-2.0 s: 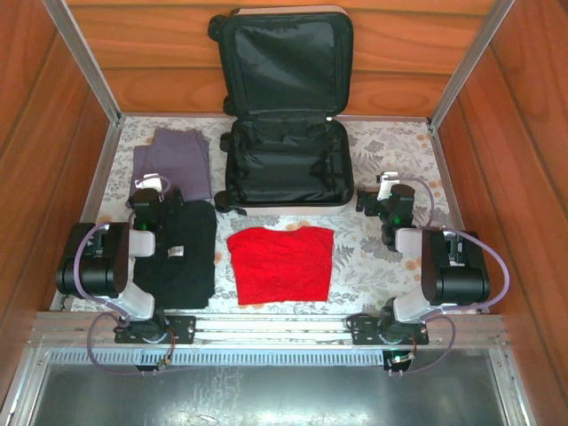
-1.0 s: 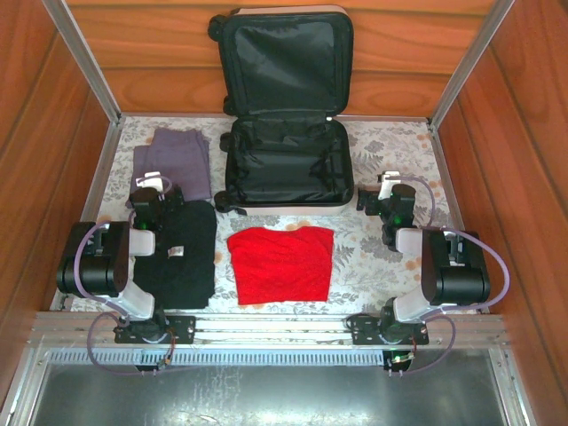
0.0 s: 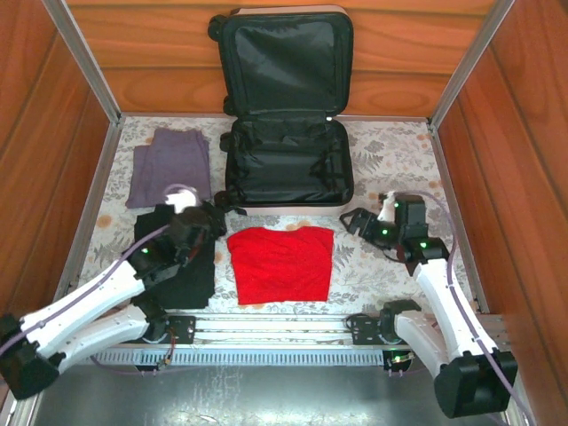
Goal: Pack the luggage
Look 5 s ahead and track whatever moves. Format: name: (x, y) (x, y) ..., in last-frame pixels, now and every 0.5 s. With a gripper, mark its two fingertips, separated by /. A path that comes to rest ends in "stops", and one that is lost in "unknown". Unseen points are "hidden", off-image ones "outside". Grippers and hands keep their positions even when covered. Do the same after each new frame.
folded red shirt: (281, 264) (281, 264) (281, 264) (281, 264) (284, 263) (285, 258) (282, 236) (278, 199) (285, 161) (289, 155) (286, 164)
robot's left gripper: (196, 213)/(222, 209) (212, 258)/(237, 251) (221, 267)/(247, 259) (230, 262)/(253, 251) (242, 255)/(259, 247) (253, 245)/(254, 245) (249, 219)/(250, 219) (235, 182)/(236, 182) (244, 146)/(246, 146) (255, 144)/(256, 144) (245, 150)/(257, 149)
robot's right gripper: (341, 217)/(360, 228) (317, 248)/(341, 257) (317, 248)/(342, 257) (311, 238)/(333, 246) (305, 236)/(323, 241) (310, 240)/(311, 240) (315, 215)/(316, 215) (315, 182)/(316, 181) (327, 134)/(329, 134) (324, 136)/(325, 136) (309, 138)/(319, 138)

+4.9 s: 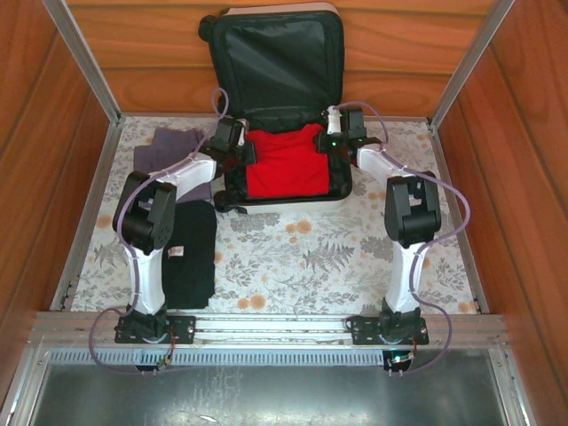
folded black garment: (175, 255) (175, 255) (175, 255) (175, 255) (176, 256) (177, 261) (198, 267) (247, 277) (278, 281) (283, 277) (288, 273)
robot's left gripper: (251, 151)/(254, 151) (226, 132)/(254, 131) (158, 140)/(195, 134) (114, 219)/(144, 198) (104, 232)/(129, 209) (104, 234)/(128, 211) (108, 236)/(132, 213) (135, 230)/(160, 210) (163, 234)/(188, 218) (187, 251)/(212, 240) (201, 255)/(228, 245)
robot's right gripper: (314, 139)/(316, 139) (316, 123)/(338, 121) (317, 128)/(341, 128) (242, 214)/(260, 208) (192, 236)/(200, 231) (196, 238)/(197, 237) (221, 259)/(221, 259) (297, 289)/(305, 289) (309, 255)/(314, 255) (298, 249)/(298, 249) (319, 243)/(322, 243)

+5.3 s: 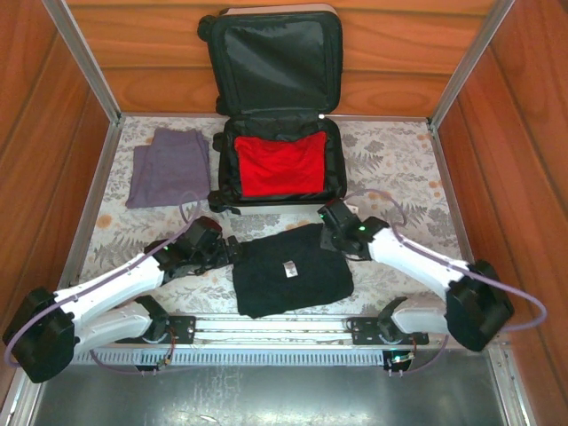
folded black garment: (292, 271) (292, 271) (293, 270) (293, 267) (286, 257) (280, 246) (274, 215) (268, 169) (277, 161) (283, 155) (280, 155)
robot's left gripper: (216, 259)/(243, 250) (222, 269)/(248, 259) (234, 264)/(256, 253) (247, 259)/(260, 251) (257, 252)/(259, 251) (247, 241)/(249, 240) (233, 201)/(235, 201) (219, 154)/(221, 154) (238, 135)/(240, 135) (244, 138)/(246, 138) (220, 121)/(248, 119)
robot's right gripper: (327, 237)/(339, 240) (331, 246)/(354, 251) (317, 244)/(340, 246) (312, 237)/(335, 241) (323, 237)/(325, 237) (325, 229)/(325, 229) (324, 192)/(325, 192) (317, 139)/(318, 139) (328, 127)/(329, 127) (328, 131)/(329, 131) (313, 115)/(336, 115)

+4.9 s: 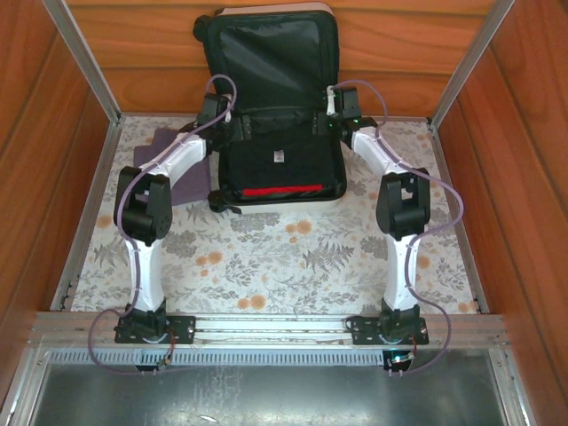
folded purple garment: (170, 169) (170, 169) (170, 169) (170, 169) (170, 168) (168, 193) (183, 233) (186, 242) (188, 252) (212, 257) (252, 260)
robot's left gripper: (225, 128)/(252, 126) (175, 107)/(208, 102) (144, 209)/(164, 188) (164, 218)/(174, 197) (170, 194)/(170, 194) (163, 222)/(164, 221) (189, 256)/(190, 256) (187, 282)/(189, 281) (189, 285)/(190, 284) (193, 289)/(194, 288) (225, 266)/(226, 266)
robot's right gripper: (313, 120)/(333, 119) (324, 103)/(349, 101) (325, 143)/(347, 144) (325, 164)/(346, 166) (336, 172)/(355, 172) (329, 179)/(340, 178) (275, 186)/(289, 182) (213, 209)/(223, 201) (198, 235)/(199, 233) (233, 244)/(233, 244) (282, 263)/(282, 263)

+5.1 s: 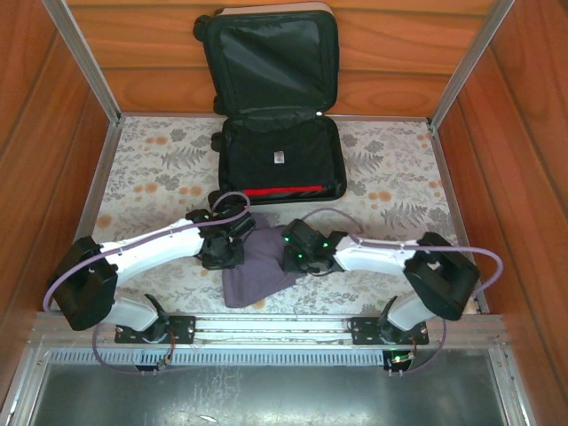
folded purple garment: (260, 260) (260, 262) (261, 264) (260, 265) (257, 265) (256, 252) (268, 190) (283, 154) (282, 159) stops
robot's left gripper: (230, 263)/(231, 263) (212, 266)/(225, 263) (196, 269)/(221, 260) (206, 276)/(226, 265) (218, 270)/(226, 265) (225, 247)/(228, 246) (238, 177)/(242, 178) (254, 145)/(258, 145) (244, 148)/(258, 148) (218, 115)/(243, 118) (194, 89)/(218, 93)
robot's right gripper: (290, 265)/(290, 265) (305, 266)/(324, 267) (302, 258)/(325, 260) (278, 256)/(298, 256) (260, 256)/(272, 254) (268, 249)/(273, 247) (293, 181)/(298, 179) (305, 149)/(310, 147) (297, 152)/(309, 148) (320, 114)/(344, 108) (339, 77)/(362, 74)

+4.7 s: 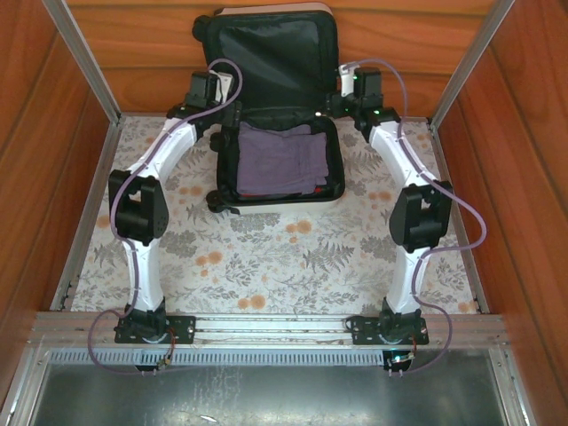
folded red shirt: (280, 164) (280, 164) (280, 164) (280, 165) (280, 172) (280, 177) (284, 179) (287, 181) (286, 183) hidden hidden
folded black garment: (280, 156) (280, 156) (280, 156) (280, 157) (280, 163) (281, 167) (284, 169) (287, 171) (286, 172) hidden hidden
folded purple garment: (281, 161) (281, 161) (281, 161) (281, 162) (281, 167) (282, 172) (285, 174) (288, 176) (288, 177) hidden hidden
hard-shell wheeled suitcase: (274, 107) (274, 107) (274, 107) (273, 109) (274, 114) (275, 119) (277, 119) (280, 119) (277, 143) (278, 164) (279, 170)
robot's left gripper: (216, 103)/(239, 109) (191, 71)/(214, 76) (200, 66)/(220, 68) (204, 58)/(211, 58) (210, 60)/(211, 60) (210, 78)/(211, 78) (212, 84)/(214, 84) (216, 66)/(217, 66) (216, 82)/(224, 84) (194, 230)/(219, 245) (179, 175)/(212, 177)
robot's right gripper: (327, 97)/(351, 92) (335, 68)/(356, 63) (326, 63)/(343, 55) (327, 53)/(330, 51) (327, 56)/(329, 55) (334, 71)/(335, 70) (337, 77)/(339, 76) (336, 60)/(338, 59) (341, 83)/(345, 82) (342, 222)/(366, 214) (327, 206)/(339, 206)

